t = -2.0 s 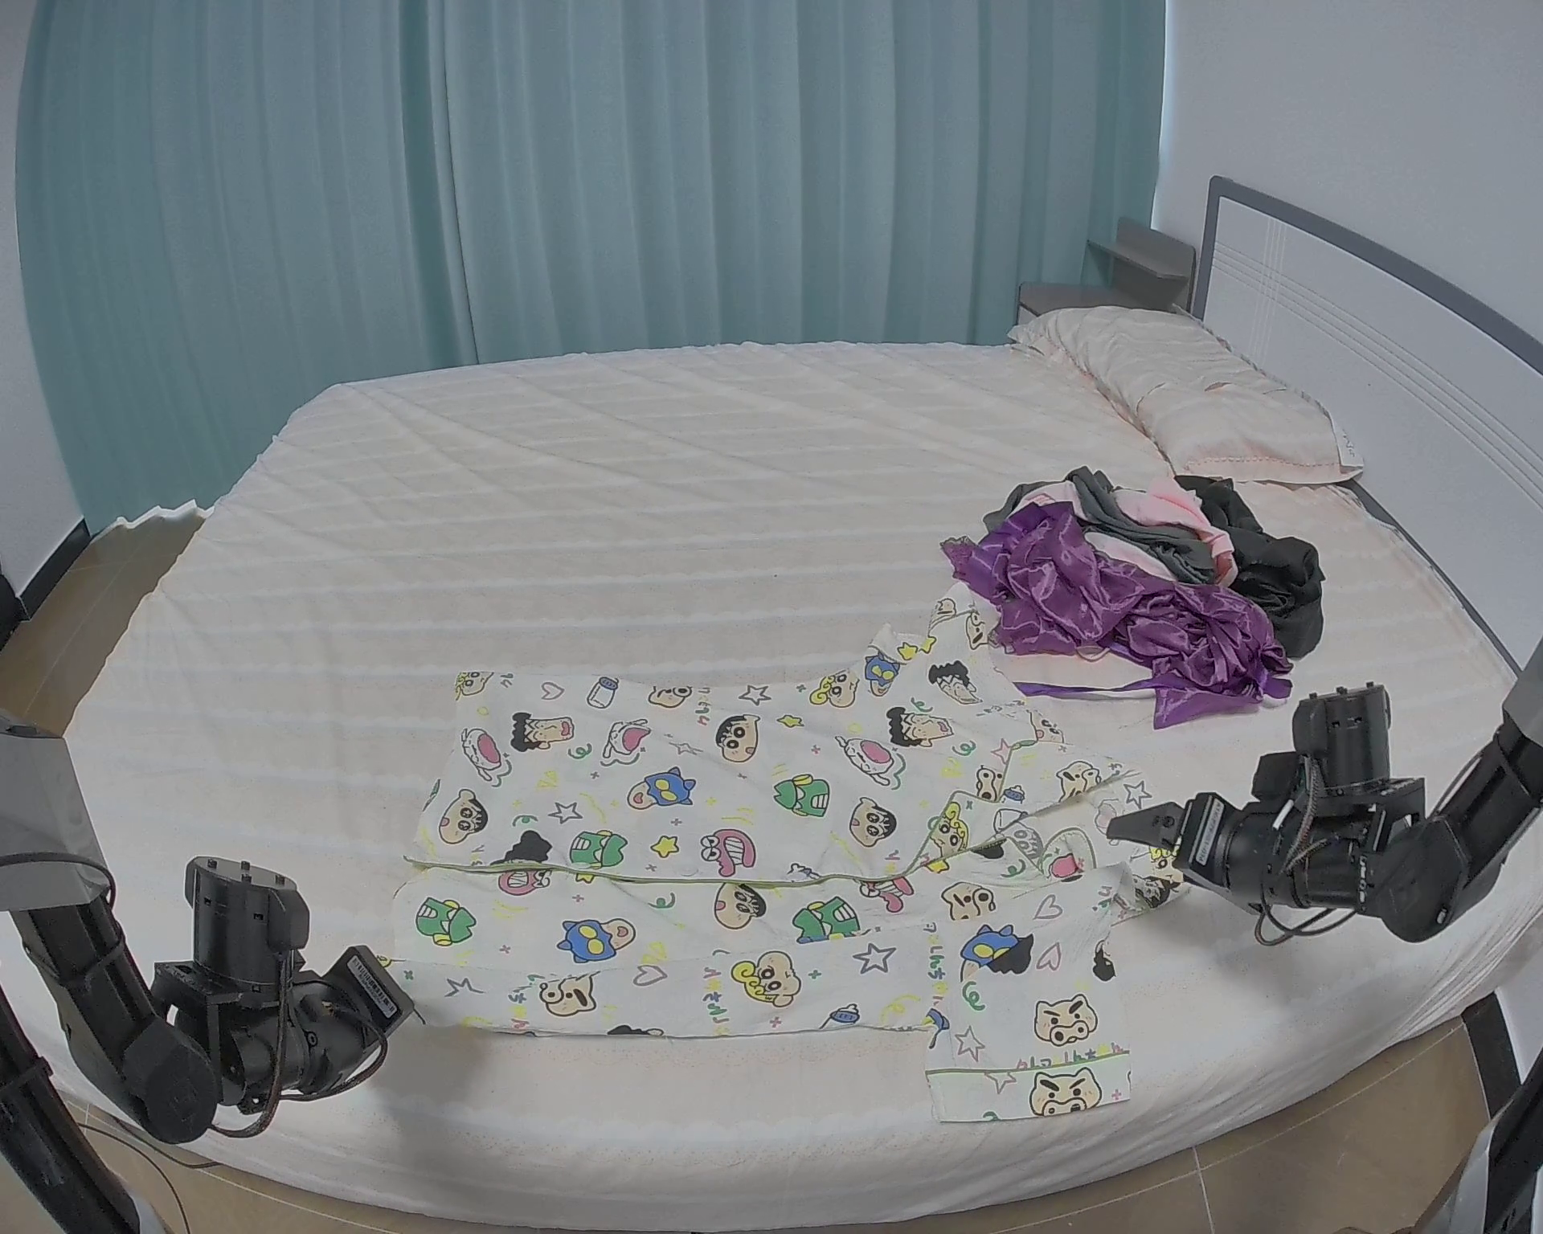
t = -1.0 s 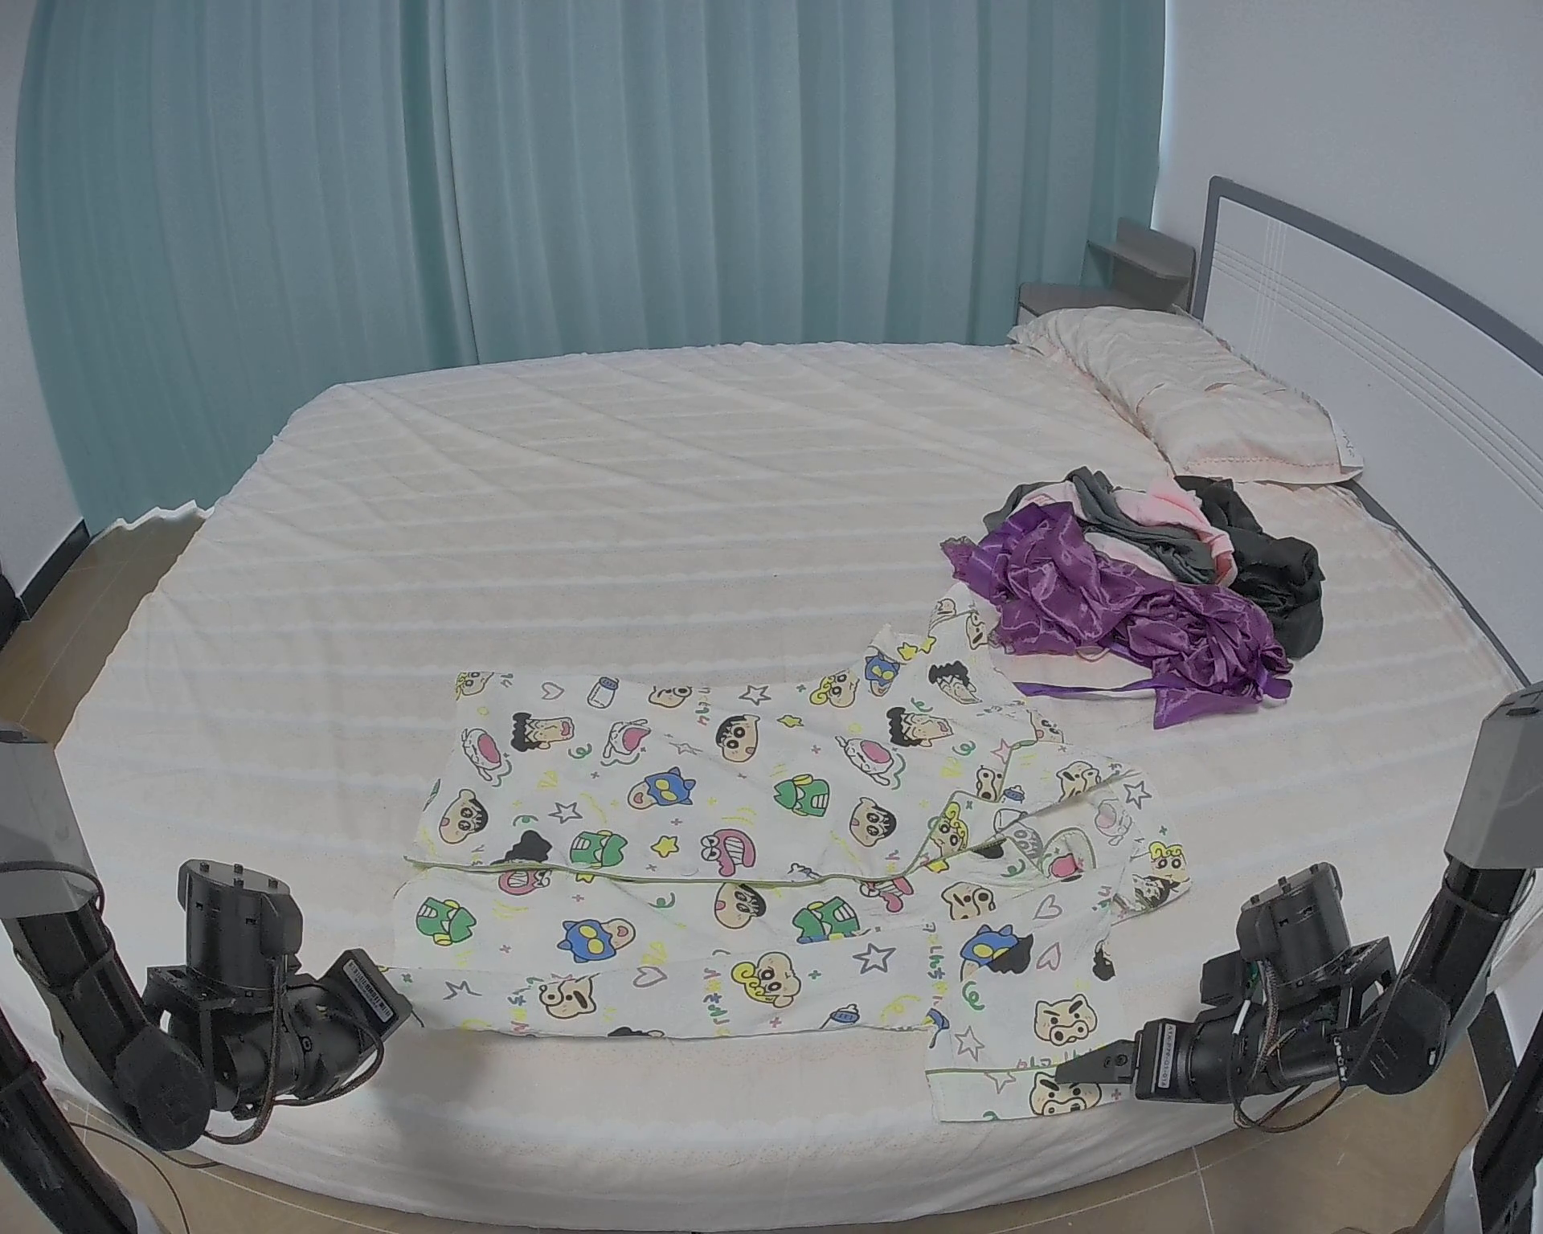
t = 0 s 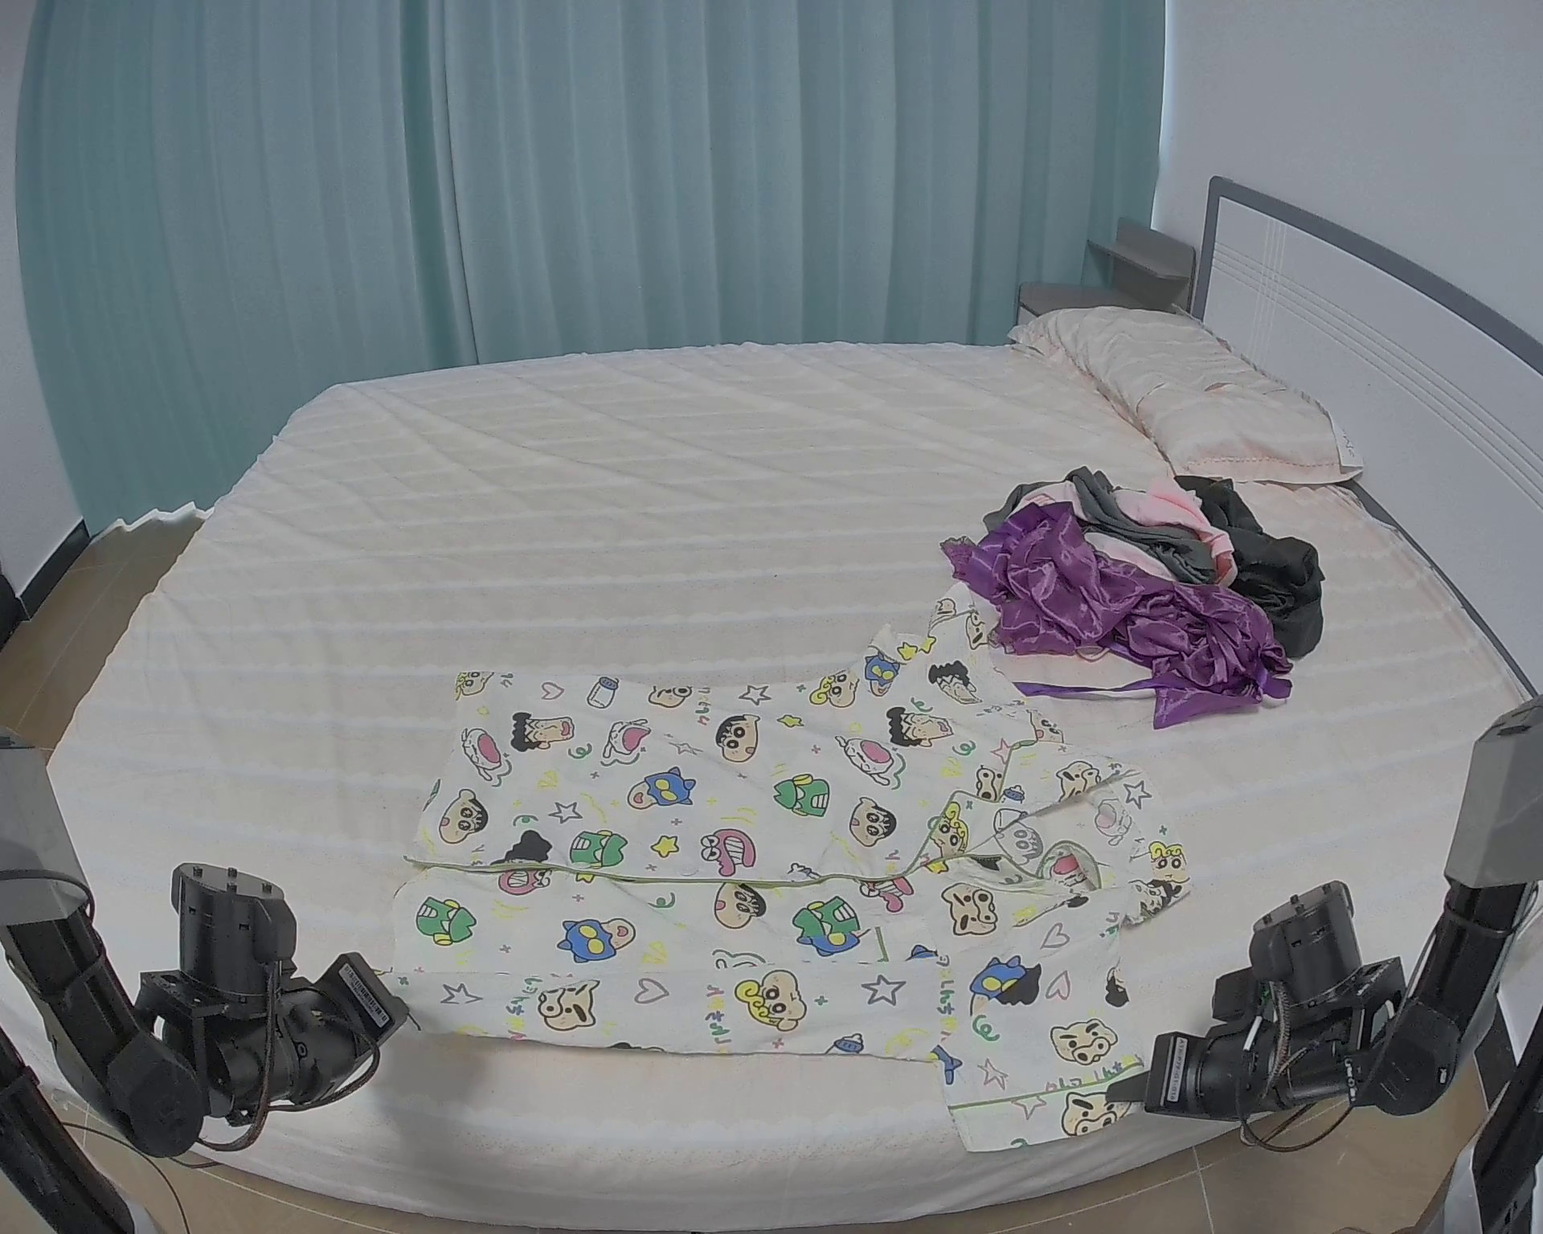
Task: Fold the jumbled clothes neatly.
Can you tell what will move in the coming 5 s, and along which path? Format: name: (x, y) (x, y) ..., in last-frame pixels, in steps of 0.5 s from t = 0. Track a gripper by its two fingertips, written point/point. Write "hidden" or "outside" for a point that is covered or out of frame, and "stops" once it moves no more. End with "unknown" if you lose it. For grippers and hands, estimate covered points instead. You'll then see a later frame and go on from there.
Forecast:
white cartoon-print pajama shirt: (801, 865) (801, 887) (801, 908) (801, 925) (801, 935) (801, 934) (801, 894) (796, 882) (796, 872) stops
robot's left gripper: (399, 1011)/(403, 1007) (401, 1030)/(405, 1026) (393, 1096)/(399, 1093) (384, 1140)/(390, 1138) (384, 1168)/(390, 1166) (405, 1062)/(411, 1059) (412, 971)/(417, 967) (439, 924)/(443, 920) (446, 896)/(450, 892) (454, 895)/(458, 891) (408, 926)/(475, 843)
robot's right gripper: (1110, 1090)/(1115, 1090) (1162, 1119)/(1167, 1120) (1196, 1140)/(1201, 1140) (1212, 1173)/(1217, 1173) (1213, 1186)/(1219, 1185) (1209, 1074)/(1215, 1075) (1181, 968)/(1186, 970) (1139, 882)/(1143, 885) (1114, 842)/(1119, 846) (1097, 830)/(1101, 833) (1084, 775)/(1153, 854)

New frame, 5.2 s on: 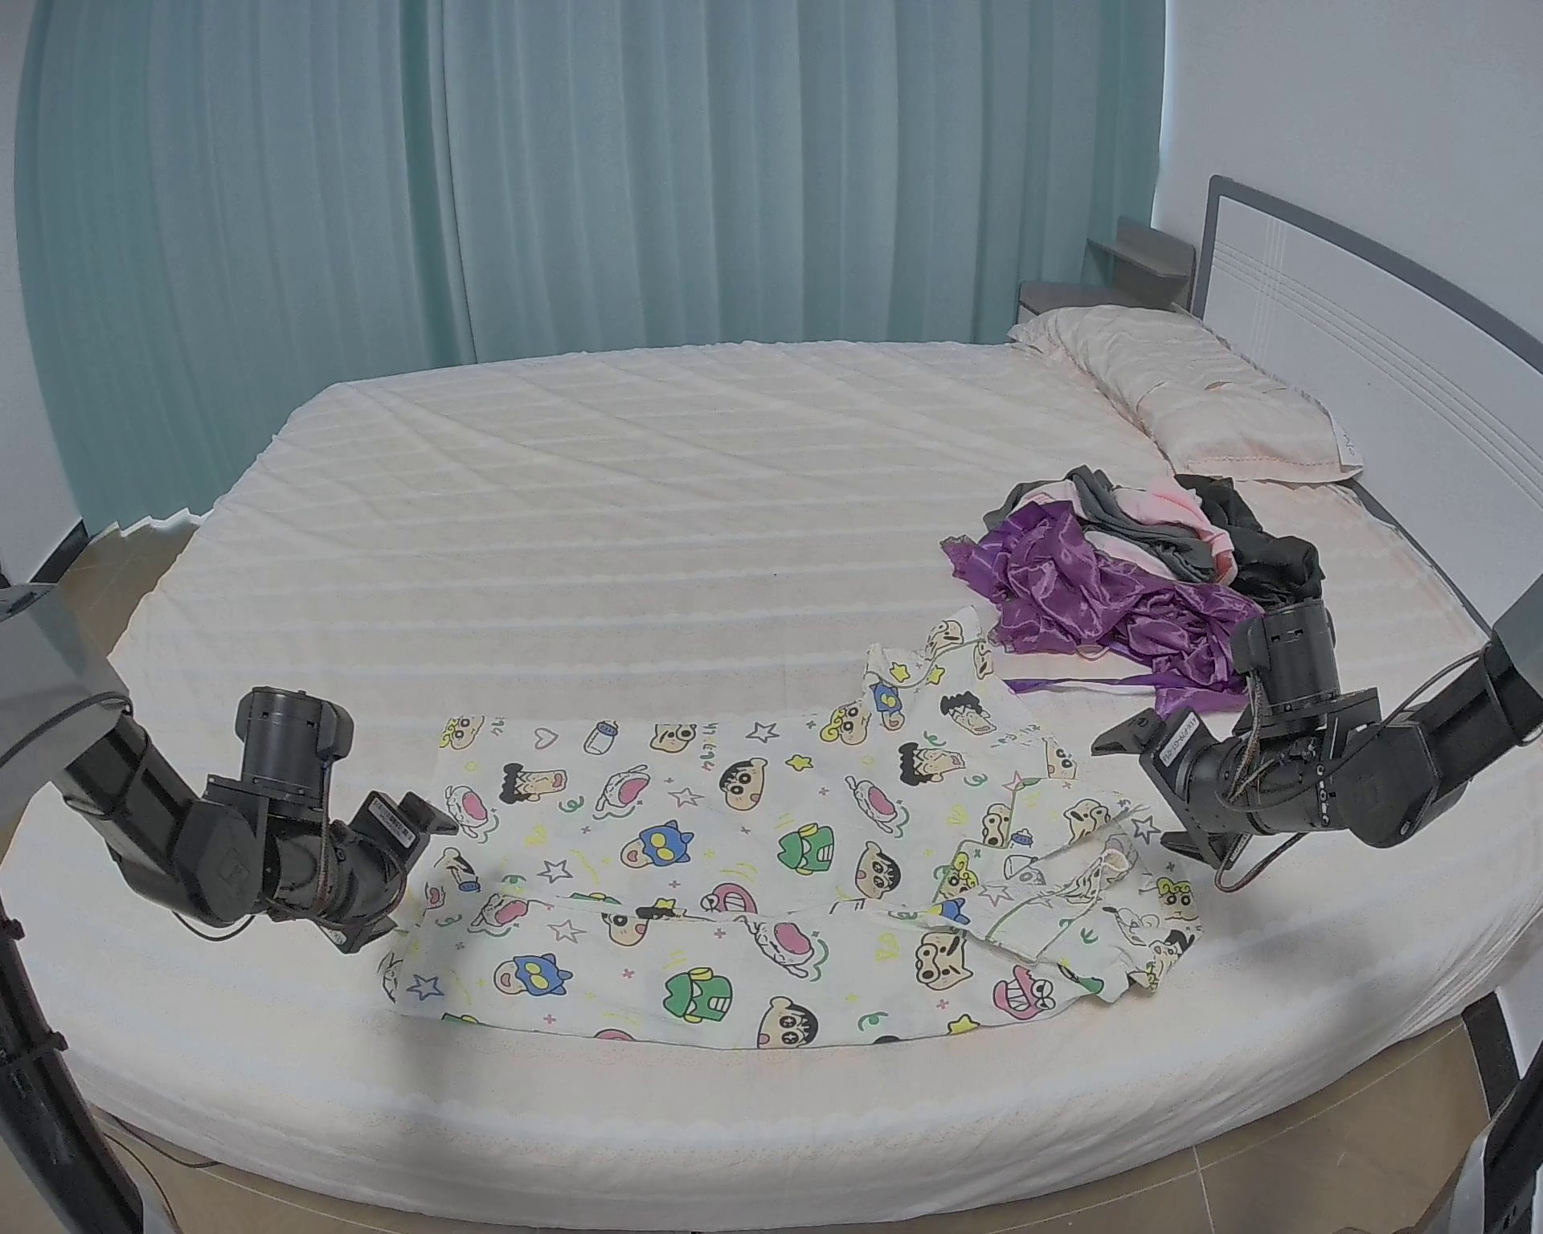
robot's left gripper: (392, 920)/(453, 830) (389, 934)/(444, 837) (390, 937)/(446, 840) (393, 943)/(450, 847) stops
robot's right gripper: (1098, 749)/(1163, 837) (1065, 794)/(1137, 876) (1068, 842)/(1105, 882) (1098, 850)/(1102, 854) (1114, 863)/(1119, 867) (1120, 937)/(1126, 940) (1065, 976)/(1164, 1006) (967, 927)/(1079, 978) (841, 883)/(950, 940) (790, 895)/(898, 947) (801, 859)/(902, 915)

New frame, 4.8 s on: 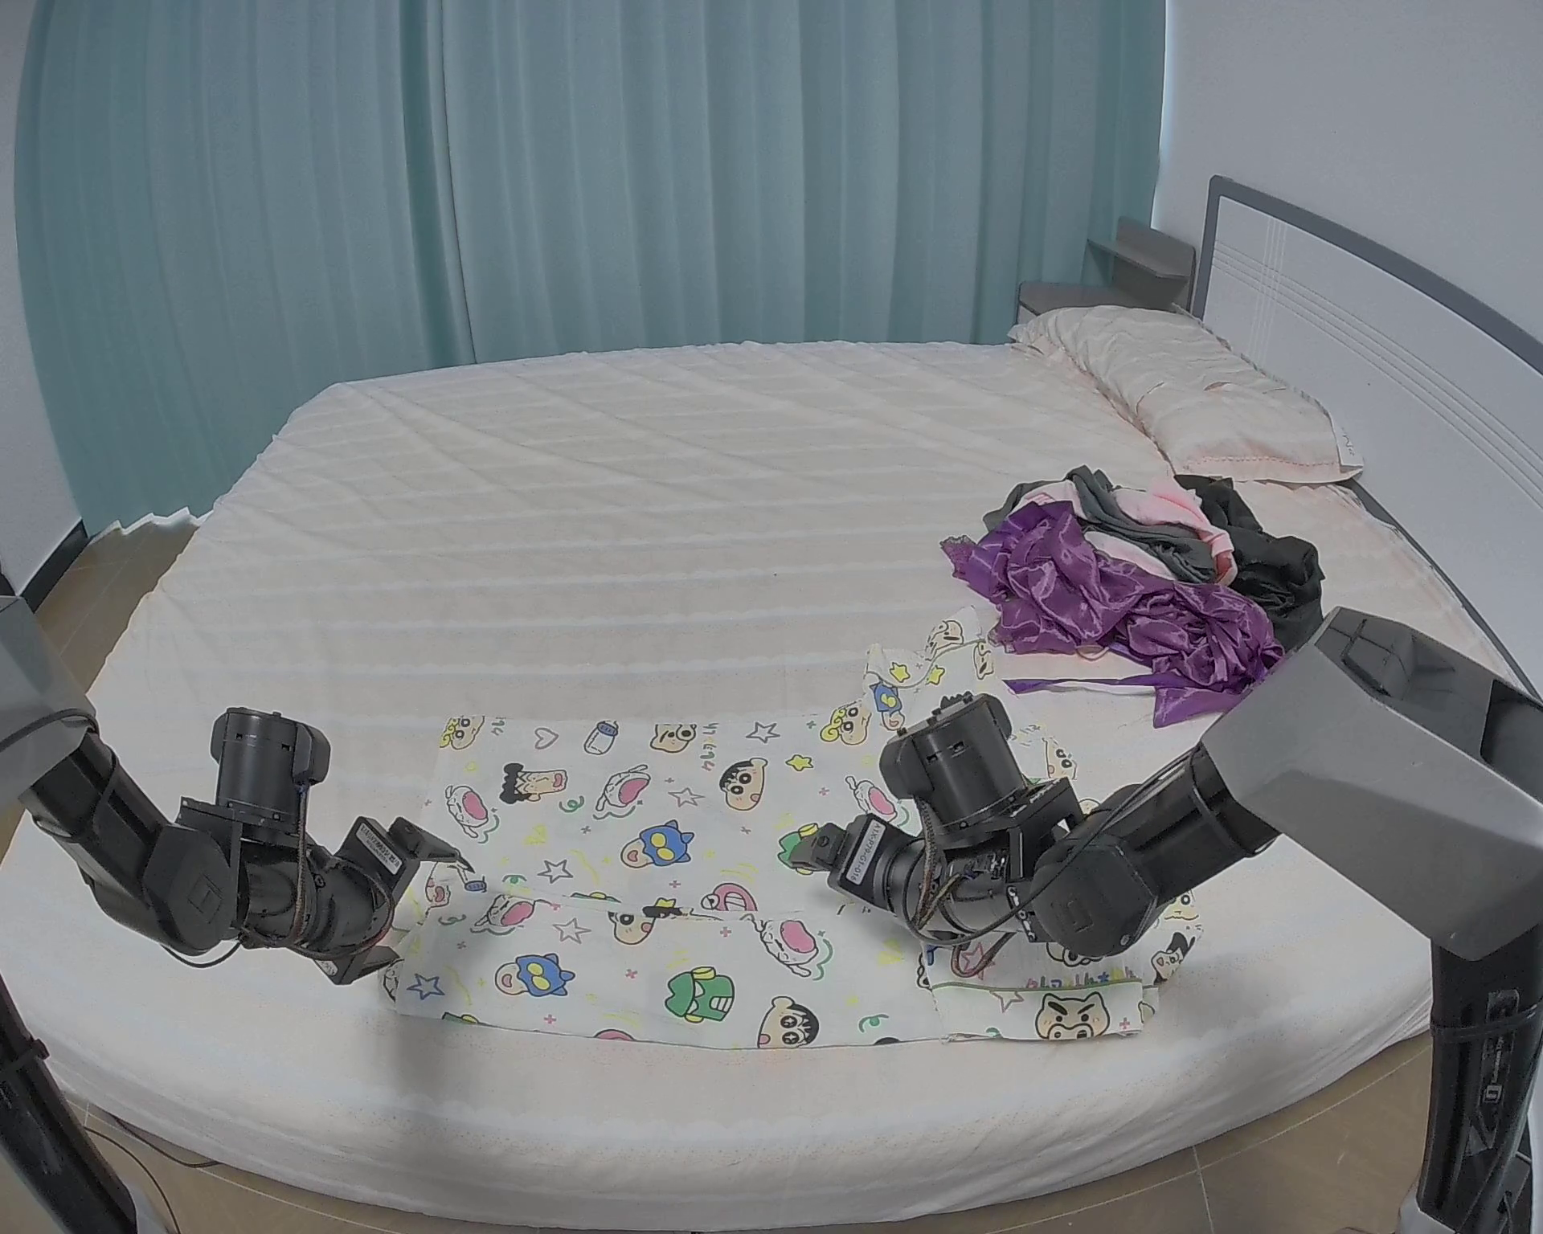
white cartoon-print pajama shirt: (801, 872) (801, 872) (805, 872) (858, 875) (891, 892) (894, 917) (898, 942) (899, 952) (897, 954) stops
robot's left gripper: (394, 952)/(452, 858) (391, 938)/(449, 841) (390, 932)/(448, 834) (390, 937)/(448, 839) (424, 962)/(491, 868) (444, 1000)/(540, 955) (469, 1047)/(565, 1038) (490, 1061)/(539, 1058) (484, 1098)/(490, 1098) (444, 1094)/(531, 1092) (434, 1077)/(530, 1058)
robot's right gripper: (798, 856)/(899, 912) (814, 813)/(916, 876) (1012, 856)/(1108, 919) (1125, 895)/(1201, 960) (1133, 900)/(1208, 965) (1134, 910)/(1211, 970) (1131, 921)/(1210, 977) stops

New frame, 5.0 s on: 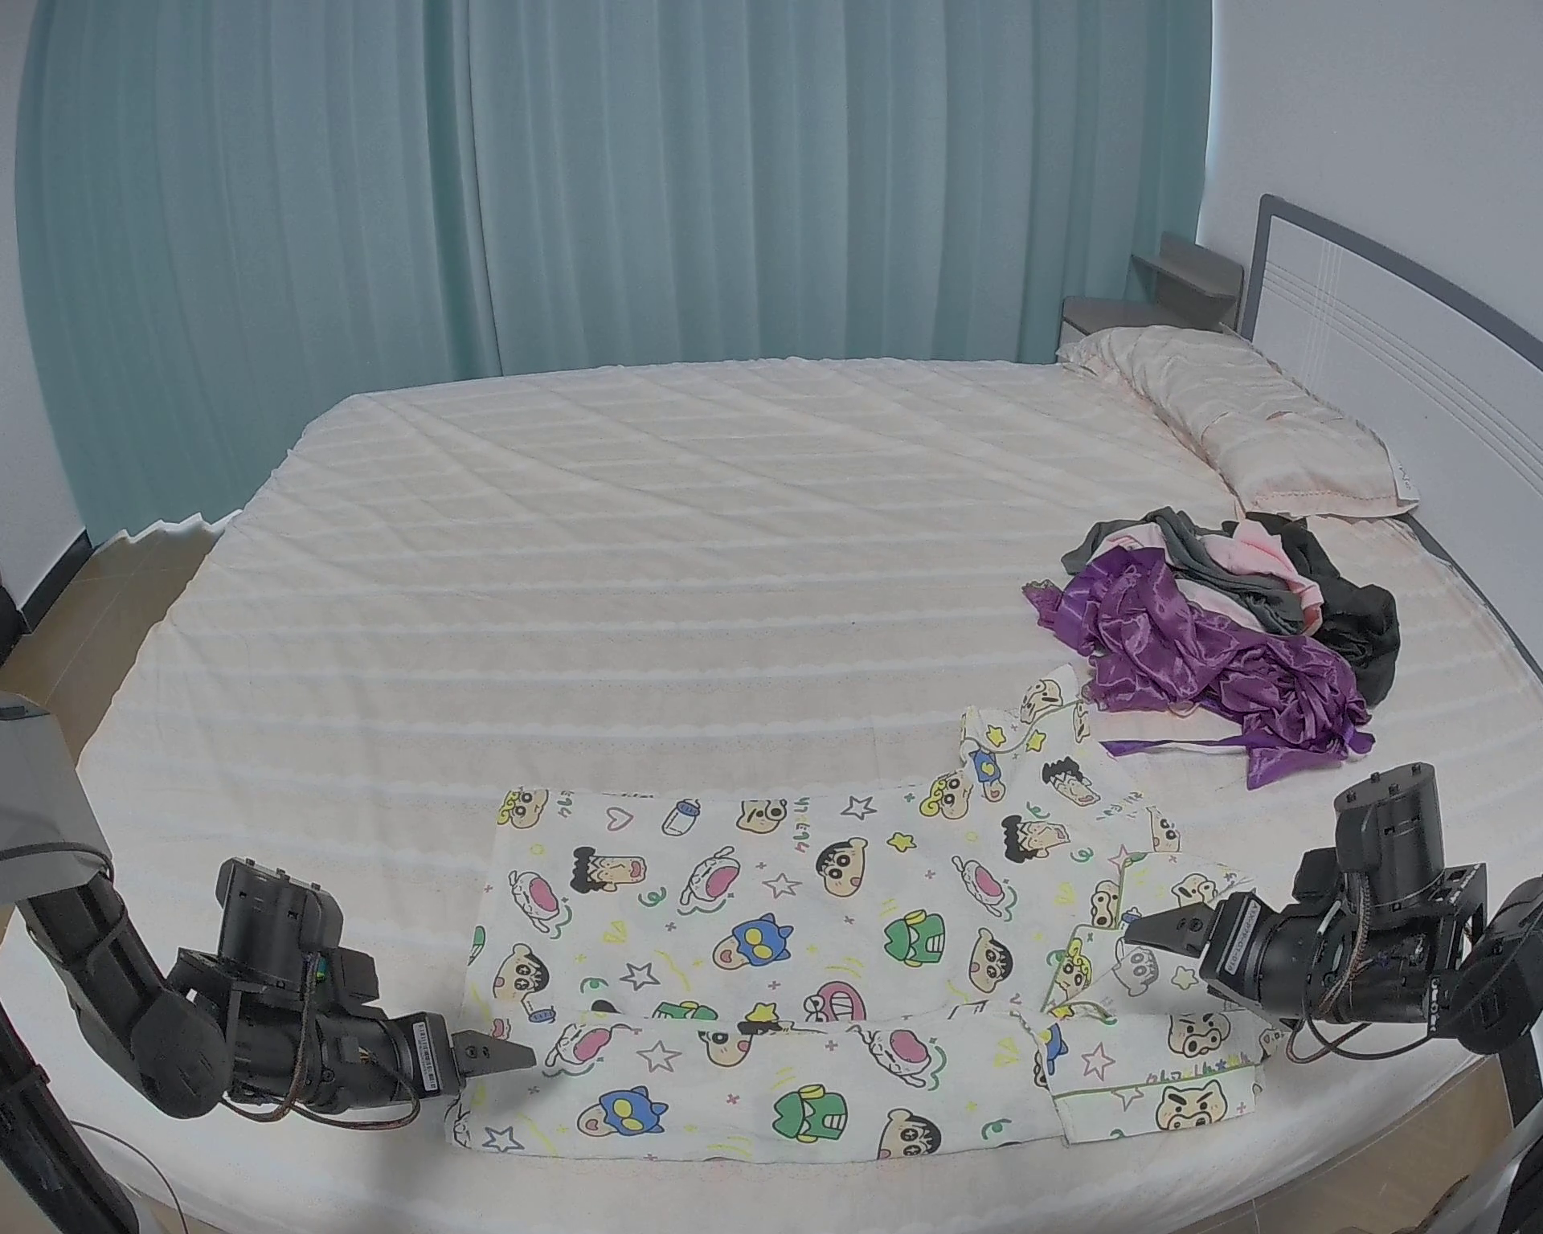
white cartoon-print pajama shirt: (894, 964) (892, 981) (863, 982) (839, 983) stops
robot's left gripper: (434, 1077)/(530, 1058) (433, 1084)/(529, 1065) (428, 1081)/(525, 1063) (388, 919)/(488, 886) (429, 807)/(520, 779) (450, 832)/(535, 807) (488, 829)/(493, 827) stops
robot's right gripper: (1132, 930)/(1212, 983) (1133, 929)/(1212, 982) (1133, 928)/(1212, 982) (1134, 928)/(1214, 981) (1135, 940)/(1216, 990) (1133, 947)/(1215, 996) (1128, 918)/(1209, 969) (1081, 732)/(1165, 785) (1039, 750)/(1120, 775) (1021, 757)/(1098, 778) (1027, 779)/(1066, 789)

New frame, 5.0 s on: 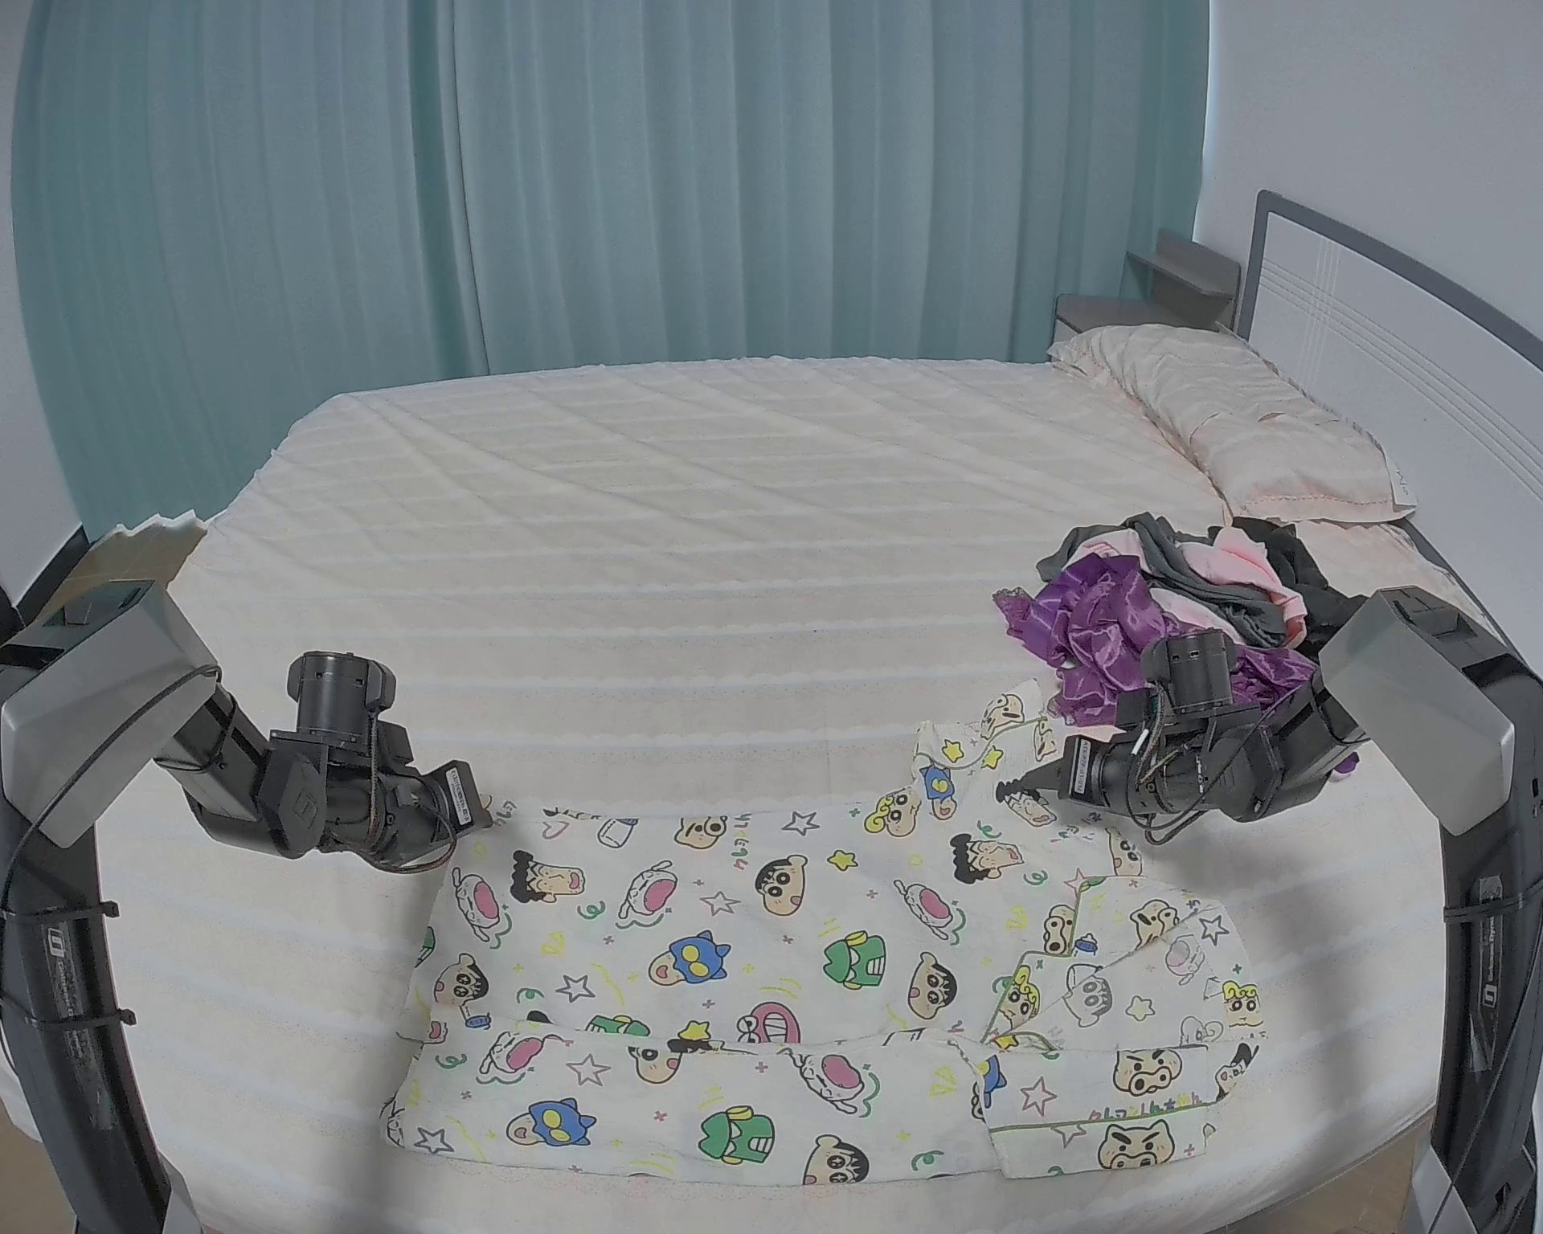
white cartoon-print pajama shirt: (839, 983) (839, 981) (838, 978) (837, 975) (835, 972) (832, 974) (829, 979) (827, 1003) (825, 1022) stops
robot's left gripper: (485, 823)/(489, 821) (483, 821)/(488, 819) (473, 804)/(477, 802) (468, 789)/(473, 786) (469, 786)/(474, 783) (472, 798)/(476, 796) (462, 807)/(467, 805) (452, 857)/(457, 855) (444, 920)/(449, 919) (447, 969)/(451, 968) (404, 988)/(491, 972)
robot's right gripper: (1027, 779)/(1066, 789) (1057, 776)/(1061, 777) (1083, 757)/(1086, 758) (1099, 736)/(1103, 738) (1101, 725)/(1104, 727) (1105, 736)/(1109, 738) (1119, 760)/(1122, 762) (1142, 819)/(1145, 821) (1146, 930)/(1150, 930) (1146, 975)/(1149, 976) (1124, 973)/(1179, 999)

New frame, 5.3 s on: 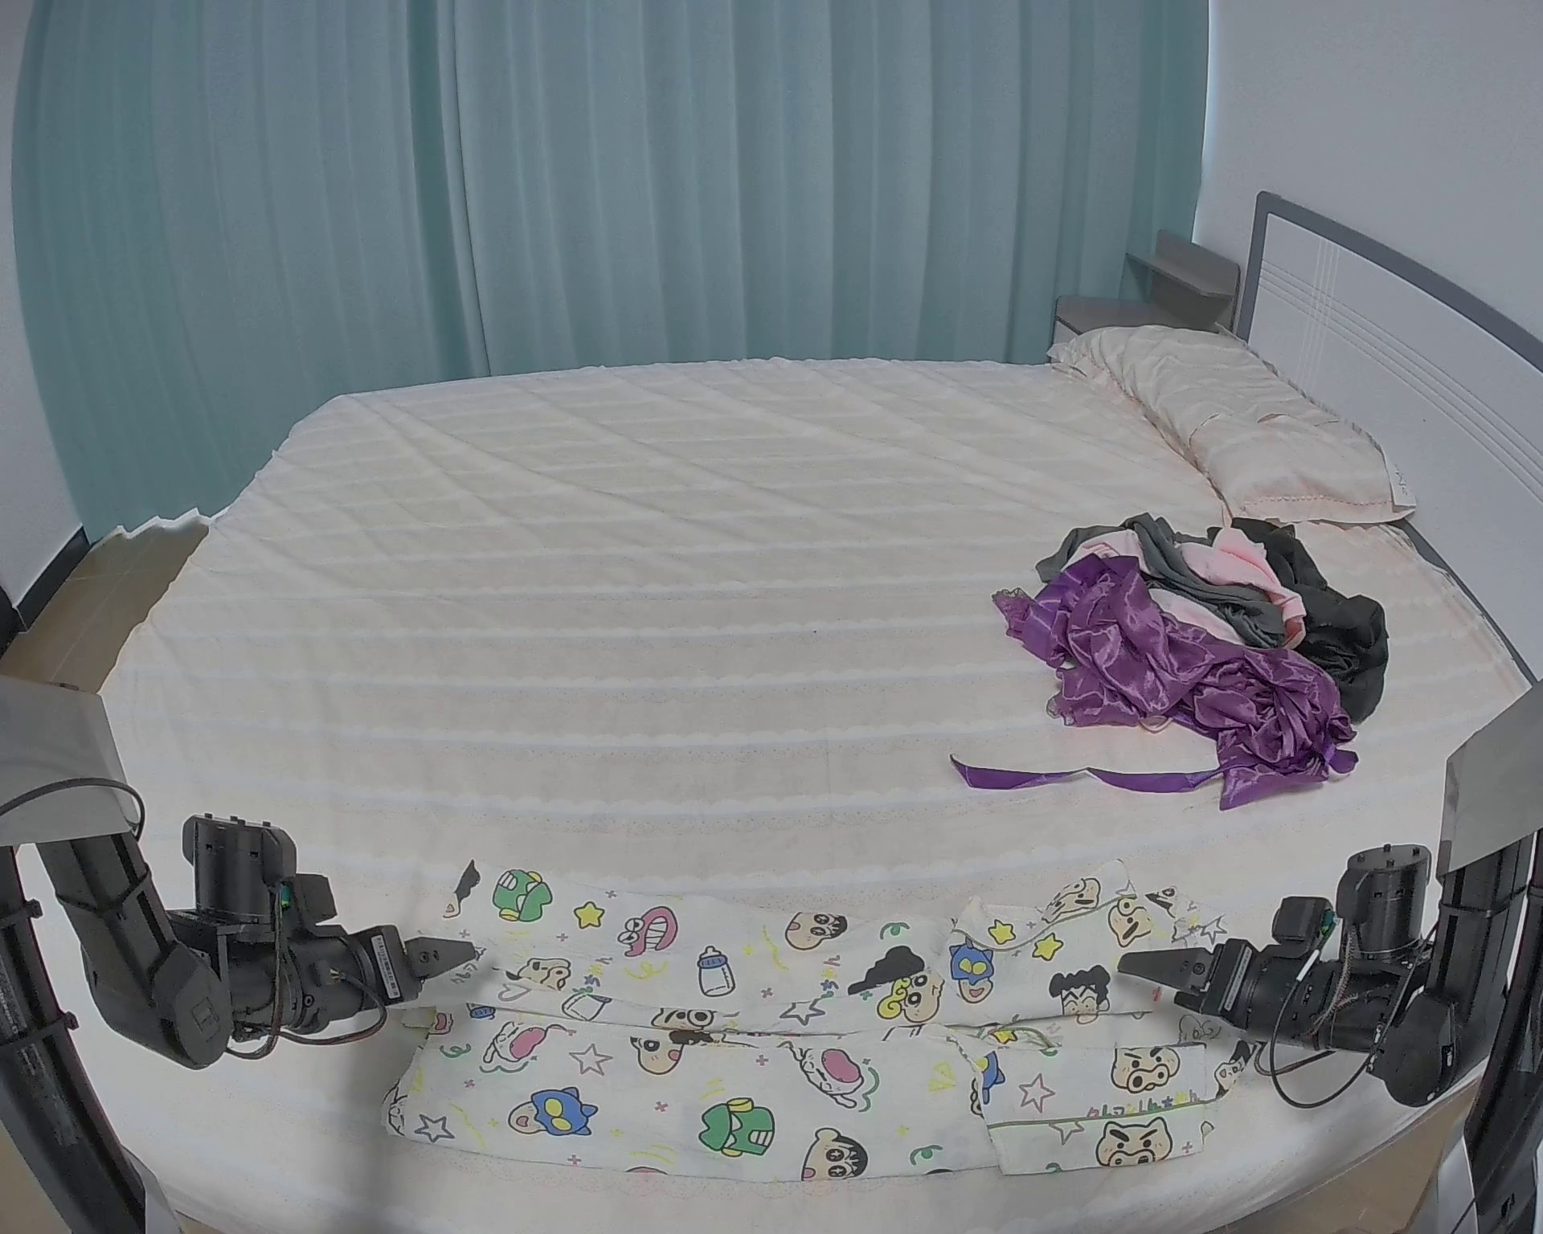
robot's left gripper: (386, 976)/(471, 953) (374, 947)/(451, 907) (369, 938)/(442, 895) (368, 943)/(442, 900) (370, 948)/(444, 905) (369, 947)/(443, 905) (370, 950)/(444, 907) (370, 952)/(444, 910) (368, 899)/(440, 840) (398, 925)/(483, 877) (396, 949)/(483, 908)
robot's right gripper: (1126, 959)/(1180, 995) (1106, 975)/(1165, 1002) (1130, 991)/(1133, 992) (1150, 998)/(1153, 1000) (1138, 1015)/(1172, 1029) (1137, 931)/(1200, 957) (1013, 883)/(1080, 921) (1029, 927)/(1093, 969) (1070, 919)/(1128, 965) (1072, 937)/(1131, 981) (1071, 942)/(1130, 985)

